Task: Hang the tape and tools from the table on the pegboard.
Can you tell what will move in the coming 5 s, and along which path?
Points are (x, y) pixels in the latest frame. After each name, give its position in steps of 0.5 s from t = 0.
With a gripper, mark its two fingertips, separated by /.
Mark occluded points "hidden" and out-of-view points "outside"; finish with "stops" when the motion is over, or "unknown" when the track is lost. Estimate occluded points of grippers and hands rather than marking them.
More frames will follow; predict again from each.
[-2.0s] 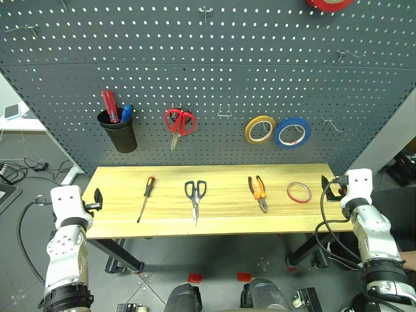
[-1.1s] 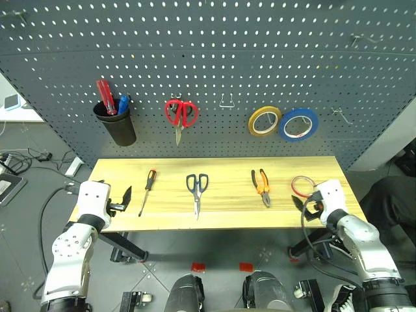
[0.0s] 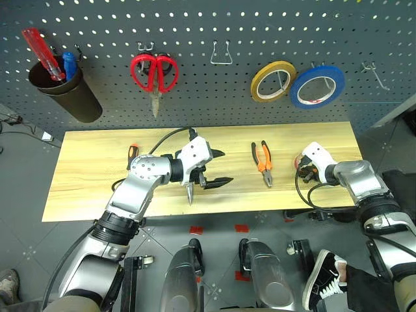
red tape roll: (308, 164) (332, 157) (383, 93) (371, 87) (361, 88) (365, 90) (364, 91) (362, 90) (362, 90) (367, 94) (374, 96)
orange-handled pliers: (263, 163) (263, 163) (262, 162) (261, 162) (257, 161) (260, 161) (258, 161) (257, 160) (245, 112) (218, 27) (219, 16)
left gripper: (226, 154)/(234, 179) (247, 143)/(257, 170) (270, 109)/(285, 138) (274, 100)/(290, 130) (211, 143)/(221, 166) (189, 148)/(199, 170) (188, 148)/(198, 170) (189, 146)/(200, 168) (172, 142)/(191, 161) (178, 112)/(200, 131) (181, 97)/(204, 115)
right gripper: (298, 166)/(307, 160) (323, 166)/(330, 164) (358, 99)/(366, 99) (350, 85)/(364, 84) (273, 154)/(304, 150) (251, 162)/(275, 157) (246, 167)/(267, 162) (254, 165)/(262, 163) (241, 127)/(250, 125) (214, 48)/(226, 44) (213, 36)/(224, 33)

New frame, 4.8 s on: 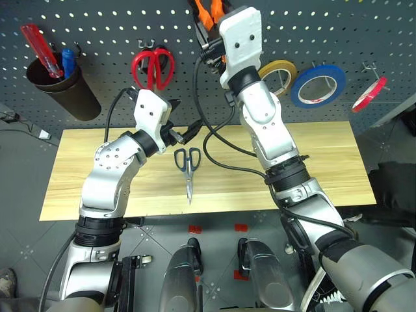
red tape roll: (369, 94) (380, 99) (384, 100) (384, 100) (380, 101) (380, 102) (380, 102) (378, 102) stops
orange-handled pliers: (214, 14) (226, 19) (235, 30) (242, 40) (242, 41) (244, 41) (243, 42) (242, 43) stops
blue-handled scissors: (188, 171) (194, 169) (195, 169) (197, 168) (196, 168) (197, 168) (198, 167) (191, 155) (178, 134) (164, 108) (169, 109)
left gripper: (181, 100)/(204, 119) (181, 92)/(205, 110) (180, 102)/(203, 119) (176, 117)/(200, 132) (168, 151)/(193, 159) (176, 171)/(199, 174) (188, 173)/(200, 175) (185, 162)/(190, 164) (170, 144)/(176, 146) (155, 122)/(162, 124) (160, 121)/(166, 123)
right gripper: (209, 35)/(220, 32) (220, 38)/(231, 35) (224, 51)/(247, 47) (227, 67)/(261, 62) (219, 140)/(242, 125) (213, 181)/(230, 159) (215, 181)/(231, 160) (217, 174)/(235, 154) (217, 160)/(238, 137) (212, 123)/(240, 96) (209, 111)/(238, 83)

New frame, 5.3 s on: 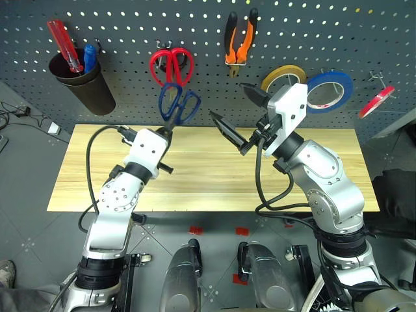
red tape roll: (376, 102) (377, 103) (376, 102) (374, 101) (373, 100) (372, 99) (372, 99) (366, 101) (365, 109) (360, 115) (354, 113)
orange-handled pliers: (239, 44) (241, 44) (240, 44) (235, 44) (235, 43) (235, 42) (233, 43) (230, 47) (236, 57) (238, 65) (230, 66)
blue-handled scissors: (175, 116) (172, 101) (167, 85) (168, 82) (166, 82) (165, 81) (164, 81) (165, 85) (172, 91) (176, 96) (171, 98)
black and orange screwdriver: hidden hidden hidden hidden hidden (135, 165) (135, 164) (113, 136) (60, 65) hidden (76, 33)
left gripper: (165, 125)/(171, 128) (163, 115)/(169, 117) (154, 104)/(166, 107) (135, 116)/(166, 120) (127, 138)/(155, 142) (122, 157)/(145, 159) (128, 157)/(140, 159) (108, 131)/(117, 133) (55, 64)/(66, 64) (24, 2)/(36, 4) (62, 15)/(78, 16)
right gripper: (209, 111)/(239, 84) (209, 107)/(239, 79) (206, 105)/(237, 77) (198, 121)/(228, 92) (186, 146)/(212, 121) (177, 166)/(200, 144) (183, 167)/(205, 144) (189, 161)/(209, 136) (189, 149)/(206, 119) (188, 131)/(208, 102) (183, 113)/(210, 87)

